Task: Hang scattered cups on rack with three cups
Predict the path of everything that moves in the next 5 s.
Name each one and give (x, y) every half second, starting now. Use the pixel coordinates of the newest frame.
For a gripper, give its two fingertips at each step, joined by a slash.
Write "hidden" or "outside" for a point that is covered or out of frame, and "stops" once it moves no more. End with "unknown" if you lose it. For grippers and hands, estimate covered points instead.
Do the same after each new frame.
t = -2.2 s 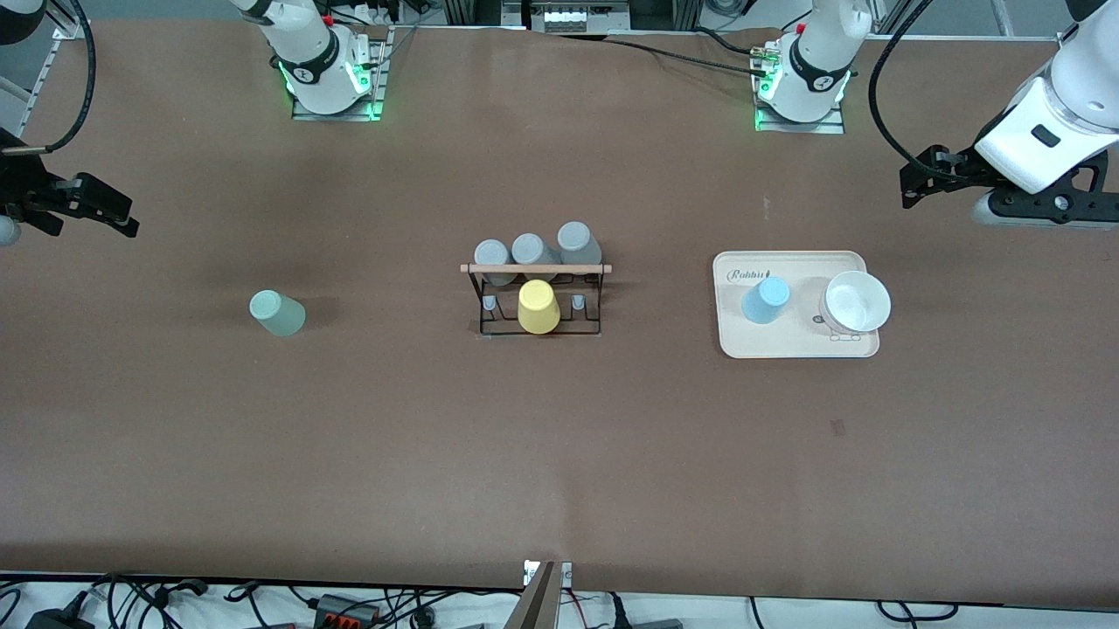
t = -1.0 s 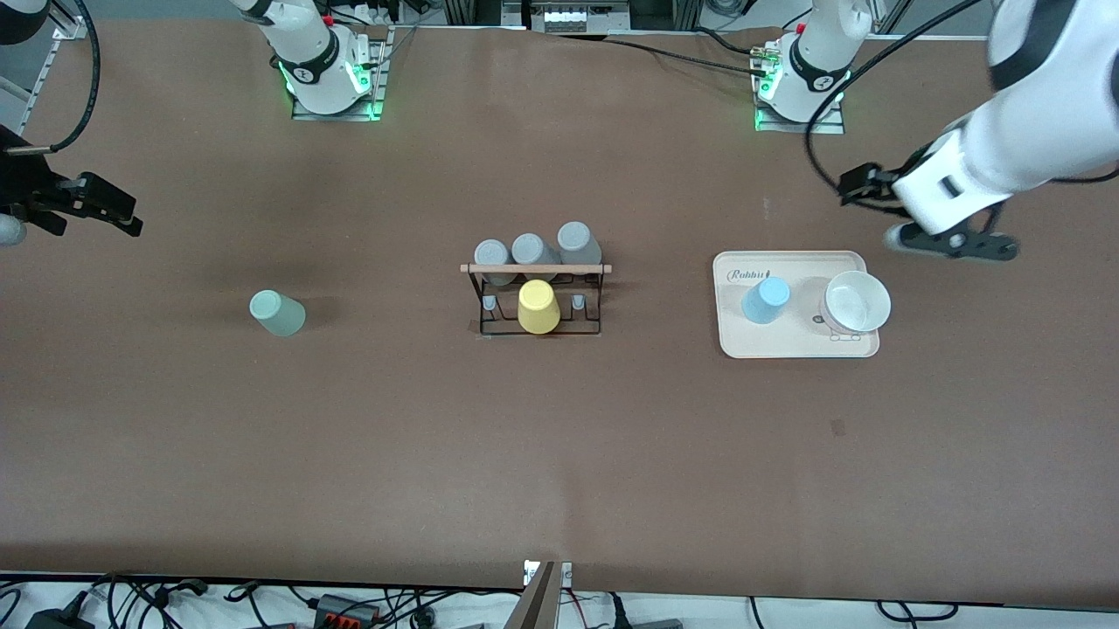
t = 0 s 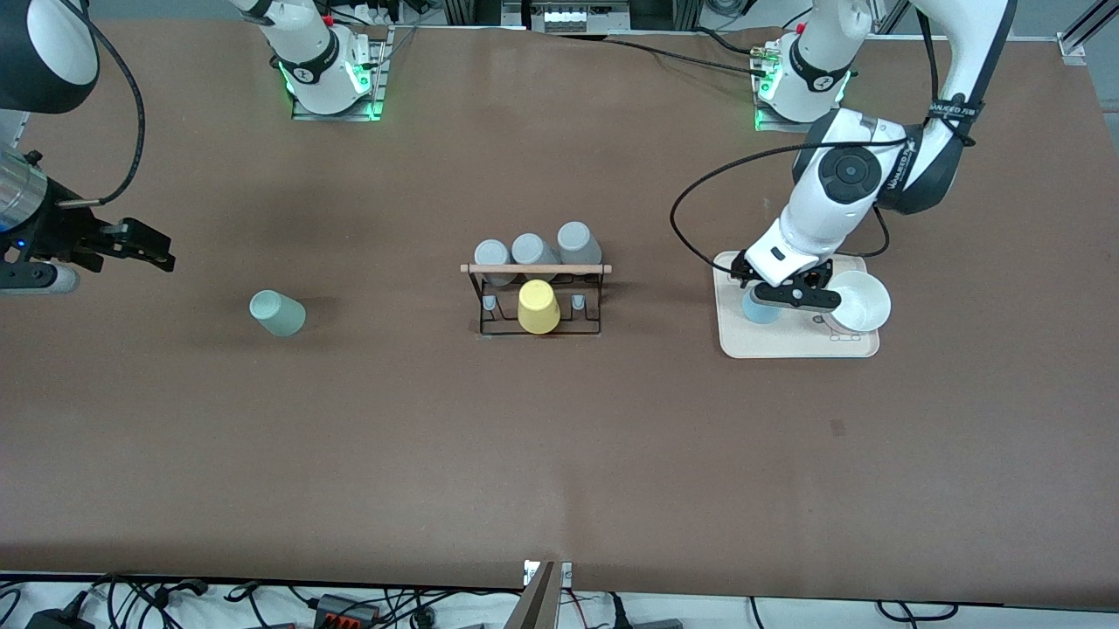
blue cup: (766, 301) (766, 301) (766, 301) (771, 306) (766, 308) (671, 294) (626, 293) (599, 294) (579, 296) stops
robot's left gripper: (744, 284)/(794, 290) (750, 295)/(797, 299) (747, 291)/(793, 295) (752, 295)/(784, 297) (765, 297)/(801, 300) (652, 271)/(693, 277) (568, 270)/(606, 271) (556, 272)/(594, 272) (560, 282)/(599, 282) (561, 289)/(598, 289) (555, 290)/(592, 289)
robot's right gripper: (103, 266)/(169, 266) (116, 273)/(180, 272) (117, 278)/(181, 278) (118, 279)/(182, 278) (122, 274)/(186, 273) (129, 267)/(191, 266) (134, 263)/(196, 262) stops

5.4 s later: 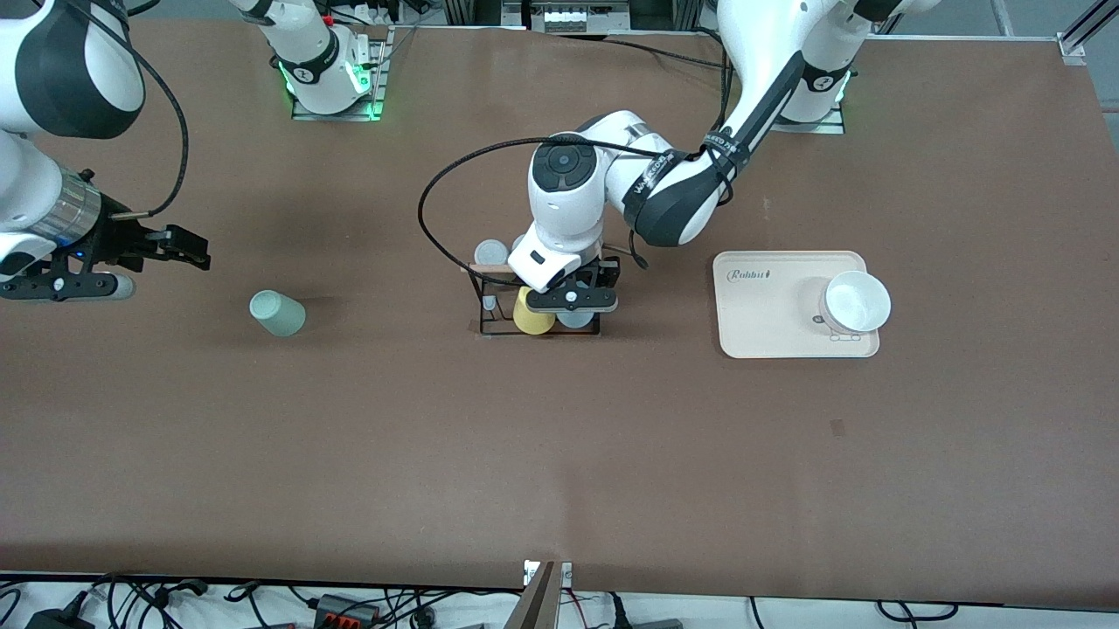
robot's left gripper: (555, 292)/(591, 292) (559, 292)/(594, 291) (563, 293)/(598, 293) (559, 295)/(595, 296) (556, 294)/(608, 294) (624, 275)/(685, 275) (770, 258)/(840, 255) (887, 256)/(956, 264) (953, 209)/(1028, 212) (916, 196)/(989, 199) (944, 197)/(1016, 196)
robot's right gripper: (143, 266)/(205, 264) (165, 278)/(223, 276) (187, 290)/(243, 288) (191, 290)/(246, 288) (197, 293)/(250, 291) (221, 303)/(271, 301) (234, 304)/(281, 303) (240, 302)/(286, 302) (245, 304)/(290, 304) (254, 304)/(286, 304) (231, 310)/(265, 309)

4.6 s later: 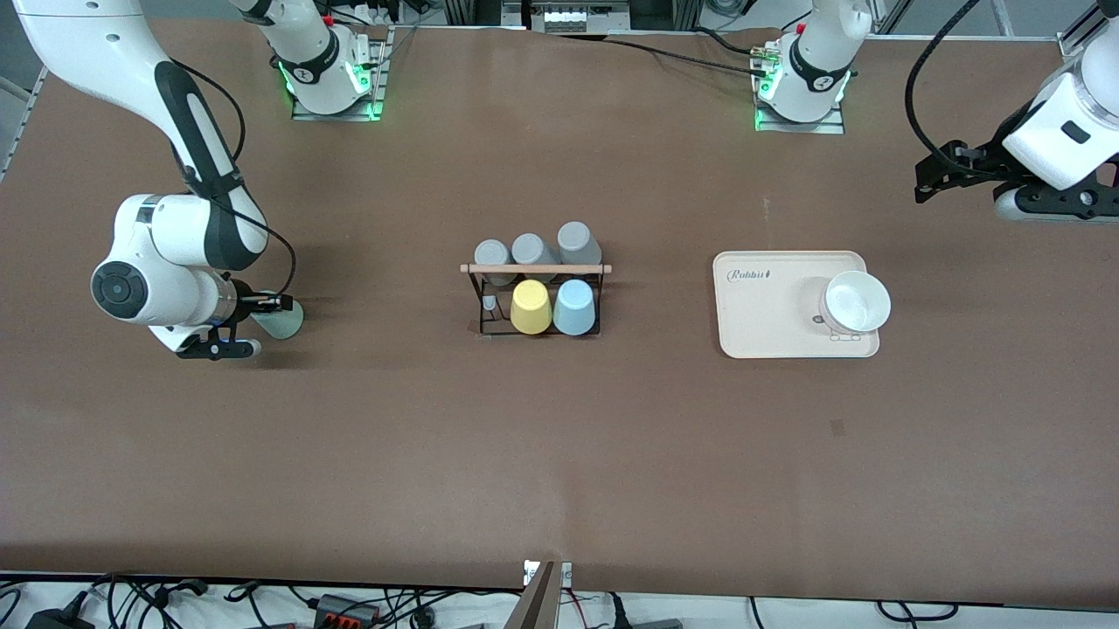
mint green cup: (274, 314) (262, 324) (285, 329) (368, 323) (446, 316) (478, 311) (489, 307) stops
robot's left gripper: (920, 196)/(992, 199) (945, 198)/(1017, 196) stops
robot's right gripper: (254, 305)/(285, 305) (221, 311)/(257, 310) (256, 318)/(296, 315) (341, 308)/(382, 306) (422, 299)/(462, 297) (456, 292)/(495, 288) (464, 288)/(501, 283) (461, 291)/(498, 286) stops

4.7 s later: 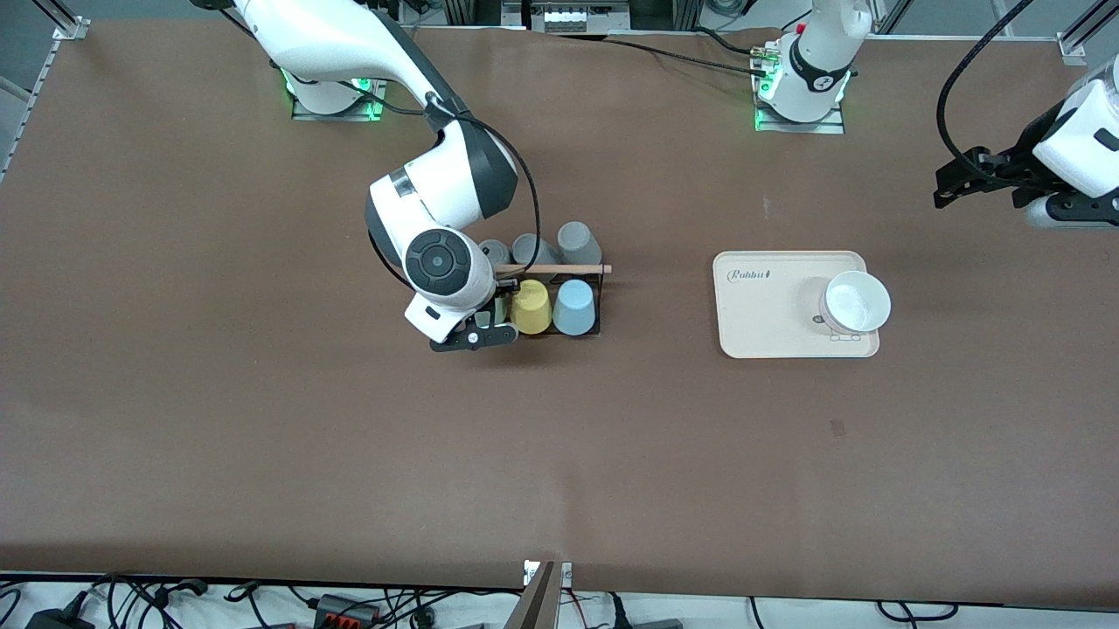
robot's right gripper: (463, 295)/(498, 291) (463, 298)/(498, 293) (465, 297)/(499, 293) (461, 298)/(505, 292) (453, 303)/(505, 297) (363, 327)/(421, 328) (190, 328)/(254, 333) (73, 316)/(141, 325) (37, 291)/(109, 296) (56, 244)/(126, 249) (56, 233)/(128, 233)

